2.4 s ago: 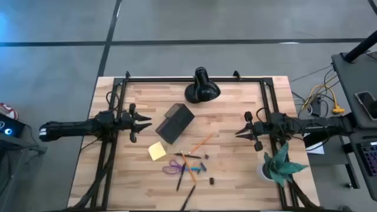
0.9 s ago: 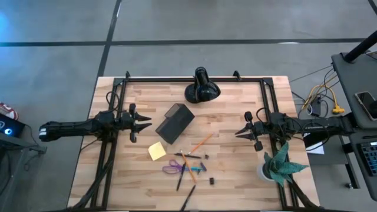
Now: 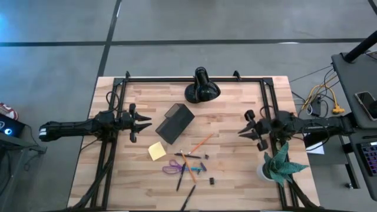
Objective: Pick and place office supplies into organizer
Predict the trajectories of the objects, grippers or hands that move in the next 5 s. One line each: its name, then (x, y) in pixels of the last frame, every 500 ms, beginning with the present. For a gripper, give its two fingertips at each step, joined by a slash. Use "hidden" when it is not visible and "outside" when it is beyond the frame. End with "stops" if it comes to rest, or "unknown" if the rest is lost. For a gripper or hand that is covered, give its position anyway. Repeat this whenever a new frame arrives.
black mesh desk organizer: (175, 123) (175, 123) (175, 123) (175, 123) (175, 123) (175, 123) (175, 123) (176, 123) (180, 121) (186, 120) (192, 118)
robot's left gripper: (152, 120)/(152, 124) (152, 120)/(152, 124) (149, 114)/(148, 117) (139, 103)/(137, 105) (147, 116)/(149, 116) (150, 127)/(154, 126) (155, 128)/(157, 126) (158, 129)/(161, 127) (168, 129)/(171, 128) (180, 127)/(182, 126) (191, 123)/(193, 124)
robot's right gripper: (239, 135)/(238, 133) (238, 112)/(237, 111) (245, 107)/(244, 106) (251, 100)/(250, 99) (248, 90)/(248, 89) (243, 94)/(243, 93) stops

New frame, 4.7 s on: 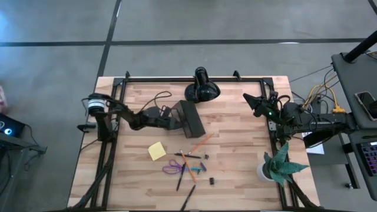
black mesh desk organizer: (188, 119) (195, 117) (200, 117) (200, 117) (201, 116) (202, 116) (201, 115) (182, 114) (152, 113) (151, 116) (151, 117)
robot's left gripper: (185, 125)/(187, 125) (192, 123)/(193, 123) (191, 121)/(191, 121) (186, 116)/(188, 116) (190, 110)/(193, 110) (196, 108)/(198, 109) (197, 108)/(197, 108) (180, 110)/(180, 110) (153, 107)/(153, 107) (159, 111)/(159, 111) (152, 107)/(157, 111)
robot's right gripper: (243, 94)/(243, 94) (242, 95)/(242, 95) (243, 94)/(243, 94) (242, 95)/(243, 94) (242, 95)/(243, 95) (242, 96)/(242, 95) (242, 96)/(242, 95) (242, 96)/(242, 95) (242, 96)/(242, 95) (237, 100)/(237, 99) (233, 104)/(233, 103)

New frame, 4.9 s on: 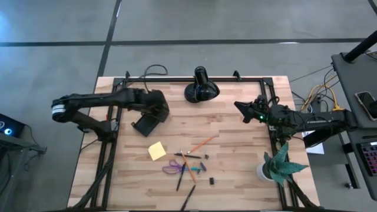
black mesh desk organizer: (151, 117) (151, 117) (151, 117) (152, 119) (157, 122) (161, 124) (161, 124) (163, 124) (169, 124) (174, 121) (176, 120)
yellow sticky note pad: (157, 151) (157, 151) (157, 151) (157, 151) (158, 152) (161, 157) stops
robot's left gripper: (156, 109)/(161, 111) (134, 113)/(135, 114) (134, 120)/(135, 121) (145, 129)/(145, 129) (165, 134)/(166, 134) (163, 110)/(163, 111) (143, 120)/(144, 120) (148, 136)/(149, 136) (176, 129)/(176, 129) (170, 118)/(170, 118) (161, 113)/(161, 113)
robot's right gripper: (234, 103)/(234, 102) (230, 105)/(230, 104) (228, 106)/(229, 105) (228, 105)/(229, 105) (228, 106)/(229, 105) (226, 110)/(227, 109) (217, 123)/(218, 122) (203, 125)/(203, 124) (197, 125)/(198, 124) stops

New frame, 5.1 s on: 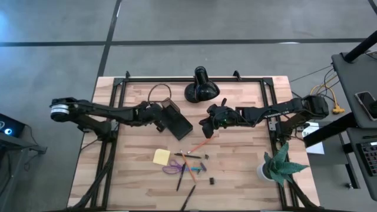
black mesh desk organizer: (176, 120) (175, 130) (175, 129) (174, 128) (173, 126) (172, 123) (171, 124) (170, 125) (170, 125) (166, 123) (163, 122)
robot's left gripper: (161, 114)/(161, 114) (164, 126)/(164, 126) (162, 120)/(163, 120) (156, 118)/(156, 119) (155, 119)/(156, 119) (155, 120)/(155, 121) (158, 125)/(158, 125) (164, 128)/(164, 128) (152, 123)/(153, 124) (151, 120)/(152, 120) (150, 136)/(151, 136)
robot's right gripper: (199, 123)/(199, 122) (199, 123)/(200, 122) (199, 135)/(200, 134) (188, 140)/(188, 139) (190, 119)/(191, 118) (189, 124)/(190, 123) (189, 123)/(190, 123) (190, 119)/(191, 118) (190, 129)/(191, 128) (182, 116)/(183, 115) (185, 136)/(185, 135)

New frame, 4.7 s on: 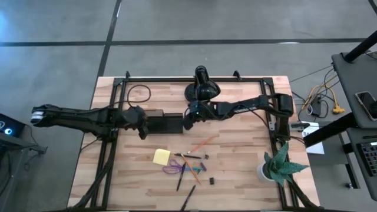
yellow sticky note pad: (161, 157) (161, 157) (161, 157) (163, 157) (164, 158) (165, 158) (166, 159) (170, 146) (174, 133) (177, 123) (177, 124)
purple and teal scissors: (178, 168) (178, 168) (178, 168) (178, 168) (180, 171) (182, 175) (184, 178) stops
black pen: (181, 177) (181, 177) (181, 177) (181, 177) (183, 179) (184, 182) (186, 185) stops
robot's left gripper: (151, 122)/(151, 123) (151, 139)/(152, 141) (150, 152)/(155, 155) (156, 154)/(161, 157) (160, 155)/(164, 157) (169, 162)/(170, 162) (165, 154)/(165, 154) (164, 127)/(164, 127) (172, 122)/(172, 122) (175, 122)/(175, 122) (175, 125)/(175, 128)
robot's right gripper: (185, 116)/(186, 116) (184, 139)/(184, 138) (182, 142)/(183, 141) (181, 144)/(183, 140) (179, 141)/(182, 136) (181, 141)/(184, 137) (181, 140)/(184, 135) (190, 123)/(194, 119) (195, 123)/(199, 119) stops

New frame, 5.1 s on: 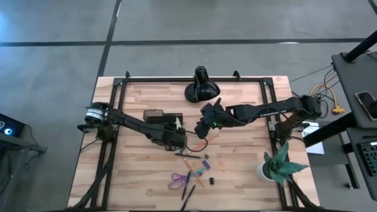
robot's left gripper: (175, 126)/(175, 130) (169, 126)/(171, 132) (159, 128)/(162, 134) (160, 130)/(163, 136) (163, 130)/(166, 136) (164, 130)/(167, 135) stops
robot's right gripper: (197, 123)/(200, 120) (209, 139)/(211, 136) (212, 159)/(210, 151) (212, 157)/(204, 151) (209, 160)/(201, 155) (210, 155)/(205, 151) (208, 155)/(201, 150) (210, 161)/(203, 157) (209, 159)/(203, 156) (207, 158)/(205, 156) (201, 153)/(200, 152)

